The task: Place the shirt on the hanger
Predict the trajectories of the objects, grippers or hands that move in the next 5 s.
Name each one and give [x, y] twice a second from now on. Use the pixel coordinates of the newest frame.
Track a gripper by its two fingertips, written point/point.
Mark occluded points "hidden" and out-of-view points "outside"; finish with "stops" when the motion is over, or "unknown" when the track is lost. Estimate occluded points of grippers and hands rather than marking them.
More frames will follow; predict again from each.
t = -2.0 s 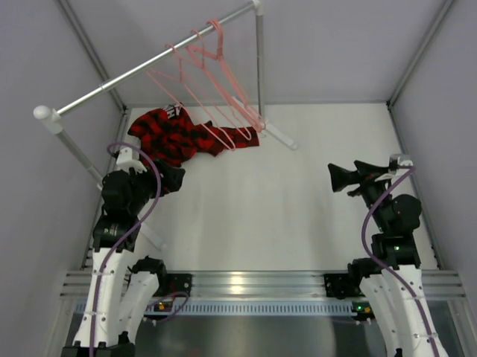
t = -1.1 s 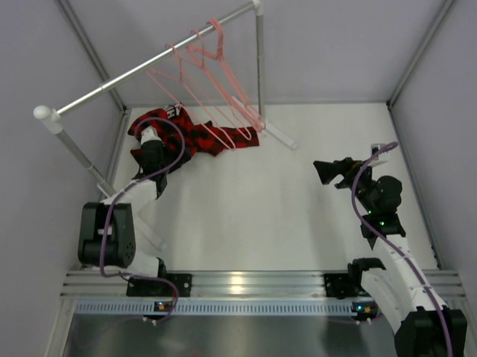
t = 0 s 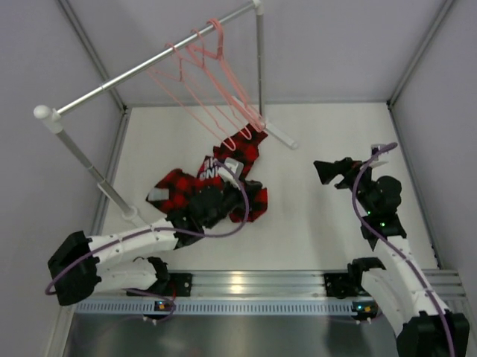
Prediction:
red and black plaid shirt: [218, 182] [242, 201] [246, 212] [246, 212] [246, 212] [246, 211] [246, 209] [257, 190] [257, 184] [257, 184] [268, 176]
robot's left gripper: [260, 184]/[260, 184] [283, 196]/[295, 204] [241, 187]/[269, 194] [262, 203]/[277, 227] [310, 197]/[314, 223] [309, 211]/[308, 232] [306, 218]/[306, 218] [300, 137]/[301, 137] [280, 125]/[280, 125] [276, 123]/[276, 123] [276, 121]/[277, 121]
robot's right gripper: [316, 161]/[335, 161] [321, 182]/[341, 177] [308, 190]/[325, 185] [317, 188]/[340, 196] [343, 187]/[366, 202] [358, 188]/[380, 205] [349, 192]/[370, 208] [315, 194]/[333, 203] [312, 181]/[324, 194] [292, 176]/[304, 189] [320, 132]/[320, 132]

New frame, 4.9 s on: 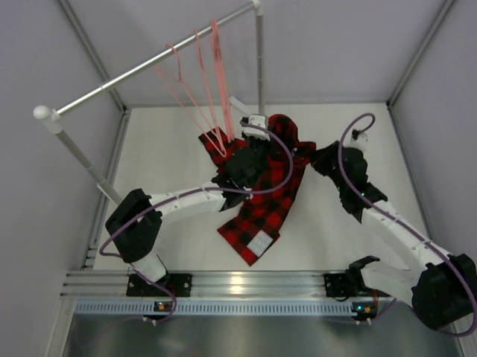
red and black plaid shirt: [261, 182] [324, 131] [317, 175] [311, 193] [308, 194] [308, 193] [305, 193] [304, 194] [306, 180] [304, 153] [300, 180]
robot's left gripper: [275, 125]/[275, 125] [273, 105]/[273, 105] [263, 159]/[287, 168] [269, 165]/[287, 189] [279, 172]/[291, 201] [281, 193]/[285, 201] [277, 181]/[288, 201] [277, 189]/[282, 197] [276, 164]/[276, 164] [264, 110]/[265, 110] [275, 150]/[275, 150]
robot's right gripper: [311, 151]/[311, 152] [350, 73]/[351, 73] [325, 163]/[325, 163] [321, 176]/[321, 176] [322, 182]/[322, 182] [322, 184]/[322, 184] [323, 185]/[323, 185] [321, 185]/[321, 185] [323, 174]/[324, 174] [322, 117]/[323, 117] [316, 159]/[317, 159]

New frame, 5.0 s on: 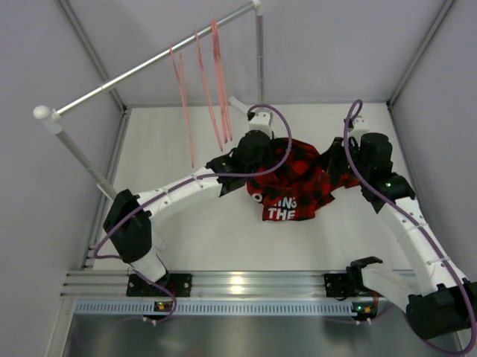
robot's left gripper: [274, 148]/[275, 148] [274, 165]/[274, 165] [264, 166]/[264, 166] [253, 166]/[254, 166] [253, 165]/[253, 166] [255, 169]/[255, 169] [247, 162]/[260, 165] [265, 163]/[265, 163] [269, 164]/[269, 164] [258, 159]/[275, 171] [242, 135]/[263, 147]
robot's right gripper: [317, 158]/[317, 158] [305, 172]/[313, 172] [276, 177]/[291, 170] [281, 159]/[298, 152] [273, 169]/[286, 161] [281, 165]/[281, 165] [290, 155]/[291, 155] [285, 163]/[292, 159] [277, 169]/[290, 161] [286, 166]/[287, 166] [290, 168]/[290, 167]

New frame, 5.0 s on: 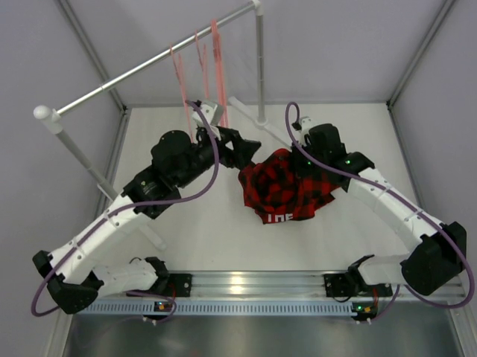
red and black plaid shirt: [294, 186] [294, 186] [294, 186] [294, 186] [294, 185] [294, 183] [294, 182] [296, 180] [298, 178] [305, 169] [308, 154]
pink hanger: [186, 101] [186, 101] [180, 99] [180, 97] [169, 119] [175, 154] [198, 190] [216, 201] [228, 192] [248, 170] [271, 147]
robot's left gripper: [238, 132]/[259, 142] [178, 122]/[202, 120] [177, 120]/[187, 118] [181, 115]/[182, 115] [170, 121]/[170, 121] [165, 171]/[165, 171] [185, 208]/[185, 208] [201, 219]/[201, 219] [209, 209]/[209, 209] [229, 181]/[229, 181] [256, 153]/[256, 153]
robot's right gripper: [289, 168]/[290, 167] [289, 168]/[290, 168] [289, 167]/[290, 167] [290, 167]/[290, 167] [290, 167]/[291, 167] [291, 160]/[292, 160] [292, 154]/[292, 154] [301, 149]/[302, 149] [296, 149]/[297, 149] [295, 137]/[295, 137] [288, 111]/[289, 111]

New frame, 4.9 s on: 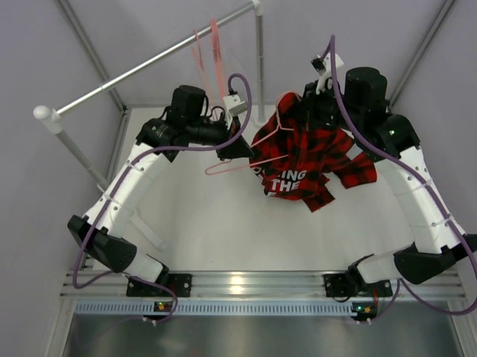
red and black plaid shirt: [307, 153] [311, 160] [314, 165] [315, 167] [317, 169] [317, 171] [318, 170] [319, 172] [319, 180] [317, 185] [317, 185]
pink hanger: [270, 147] [284, 151] [291, 147] [295, 142] [300, 145] [303, 149] [307, 148] [310, 152] [310, 161] [313, 170] [315, 172]
robot's left gripper: [254, 154]/[254, 155] [264, 149]/[264, 149] [271, 159]/[271, 159] [277, 147]/[277, 147] [282, 148]/[283, 148] [285, 148]/[285, 148] [270, 143]/[278, 160] [226, 164]/[243, 169] [257, 185]/[271, 190] [279, 189]/[291, 192] [295, 184]/[303, 187]
robot's right gripper: [288, 112]/[288, 112] [287, 118]/[288, 118] [290, 129]/[316, 119] [303, 150]/[332, 137] [290, 129]/[317, 118] [299, 117]/[301, 117] [304, 115]/[307, 114] [303, 116]/[306, 115] [314, 131]/[317, 130] [320, 140]/[322, 140] [322, 142]/[324, 142]

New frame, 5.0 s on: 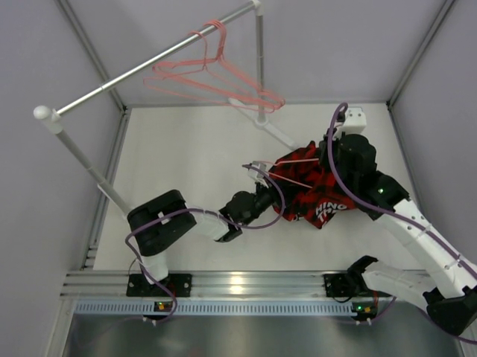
red and black plaid shirt: [317, 185] [317, 186] [312, 181] [310, 181] [311, 179] [311, 176] [308, 177] [305, 174] [302, 178] [299, 180] [296, 178]
pink hanger: [315, 172] [318, 176] [313, 162] [310, 155] [309, 150] [307, 147] [306, 147] [307, 150] [302, 158] [292, 165] [284, 163]
robot's left gripper: [296, 184]/[302, 186] [279, 178]/[279, 178] [247, 161]/[247, 161] [237, 153]/[237, 153] [281, 148]/[281, 148] [293, 139]/[293, 139] [281, 159]/[297, 167] [233, 117]/[262, 132] [261, 141]/[273, 169] [280, 155]/[284, 169] [286, 165]/[286, 166]
robot's right gripper: [322, 142]/[324, 142] [326, 146]/[329, 146] [332, 142]/[334, 142] [327, 141]/[328, 141] [313, 126]/[314, 126] [306, 122]/[306, 122] [302, 115]/[303, 115] [301, 115]/[302, 115] [290, 122]/[290, 122] [282, 126]/[282, 125] [279, 130]/[282, 129]

